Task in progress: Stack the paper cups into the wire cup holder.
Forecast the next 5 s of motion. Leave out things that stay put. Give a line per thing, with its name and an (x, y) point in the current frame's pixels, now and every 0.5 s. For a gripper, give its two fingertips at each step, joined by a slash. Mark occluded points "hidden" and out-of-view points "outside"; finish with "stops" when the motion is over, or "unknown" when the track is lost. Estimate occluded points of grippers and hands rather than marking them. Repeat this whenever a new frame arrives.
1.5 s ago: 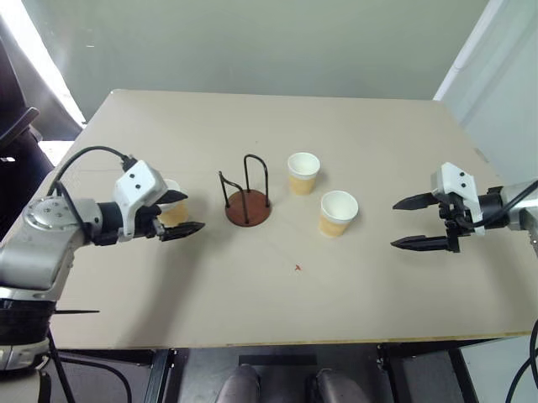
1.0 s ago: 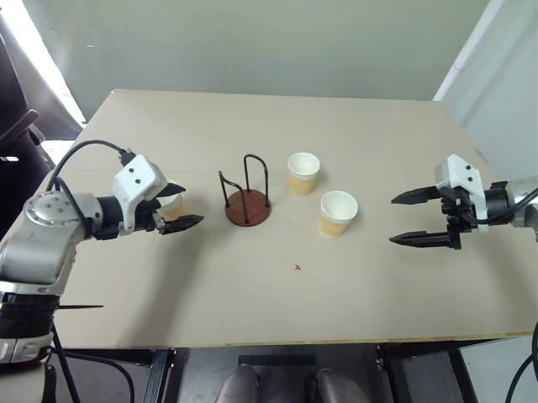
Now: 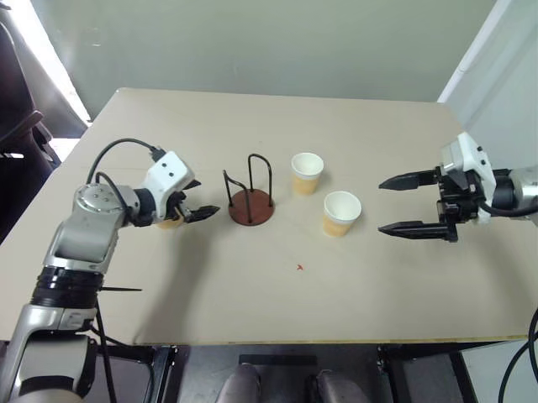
wire cup holder with wooden base: (250, 194) (250, 194) (250, 194) (255, 200) (279, 230) (301, 255) (302, 259) (298, 259) stops
yellow and white paper cup: (341, 213) (341, 213) (341, 213) (342, 213) (343, 213) (344, 213) (343, 213) (338, 212) (338, 212) (338, 212) (346, 196)
yellow and white paper cup: (165, 205) (165, 205) (165, 205) (165, 205) hidden (161, 204) (159, 204) (153, 207) (153, 207) (150, 207) (147, 207)
left gripper: (202, 184)/(220, 208) (212, 178)/(231, 201) (222, 173)/(242, 194) (236, 173)/(253, 188) (271, 202)/(278, 210) (301, 226)/(303, 230) (298, 230)/(300, 238) (268, 225)/(273, 254) (228, 212)/(240, 242) (225, 214)/(240, 244) (220, 210)/(235, 240)
right gripper: (378, 186)/(377, 229) (378, 190)/(376, 233) (378, 194)/(376, 236) (383, 195)/(379, 238) (385, 194)/(380, 237) (385, 195)/(381, 237) (382, 196)/(378, 239) (371, 189)/(371, 232) (345, 201)/(352, 240) (329, 212)/(336, 242) (348, 198)/(343, 213)

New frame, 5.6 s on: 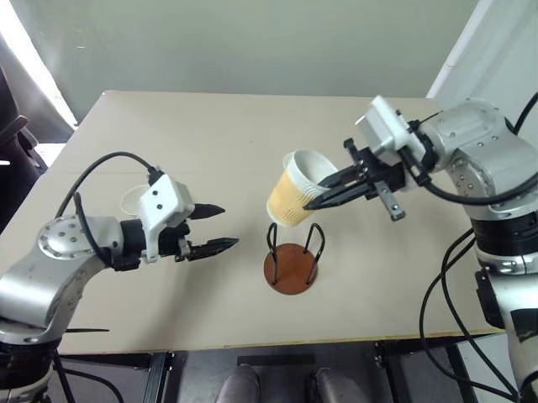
yellow and white paper cup: (300, 188) (297, 222) (291, 253) (289, 252) (289, 252) (289, 252) (288, 252) (285, 252) stops
yellow and white paper cup: (298, 173) (298, 173) (298, 173) (295, 171) (296, 171) (300, 166) (303, 157) (295, 202) (292, 220) (287, 249) (287, 249)
left gripper: (225, 210)/(239, 240) (227, 212)/(240, 241) (224, 211)/(238, 241) (216, 201)/(234, 229) (217, 190)/(238, 213) (214, 194)/(236, 217) (223, 200)/(243, 227) (230, 217)/(245, 245) (229, 215)/(244, 243) (204, 204)/(220, 232) (148, 188)/(164, 216)
right gripper: (316, 186)/(303, 207) (308, 209)/(309, 235) (300, 208)/(313, 243) (301, 146)/(301, 181) (296, 166)/(296, 190) (299, 171)/(298, 179) (312, 155)/(303, 172) (314, 197)/(305, 220) (303, 209)/(303, 236) (292, 196)/(319, 242) (330, 163)/(340, 208)

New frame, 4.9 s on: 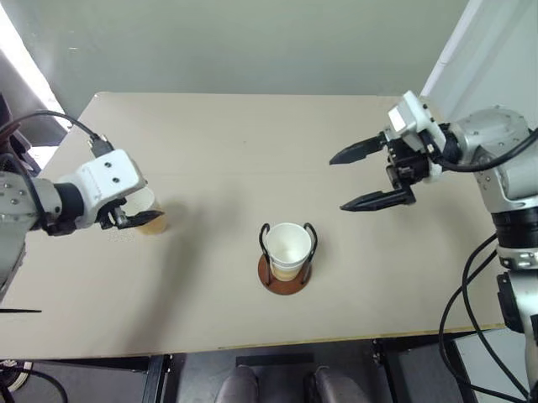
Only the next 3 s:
yellow and white paper cup: (142, 211) (142, 212) (178, 184) (252, 171) (294, 216) (290, 223) (292, 243)
left gripper: (148, 185)/(165, 213) (147, 201)/(160, 227) (188, 194)/(193, 198) (252, 186)/(257, 193) (287, 228)/(288, 240) (283, 229)/(282, 247) (304, 218)/(268, 254)
right gripper: (329, 163)/(340, 208) (335, 164)/(341, 209) (349, 164)/(355, 211) (370, 177)/(376, 228) (389, 201)/(395, 257) (388, 200)/(391, 254) (387, 194)/(388, 248)

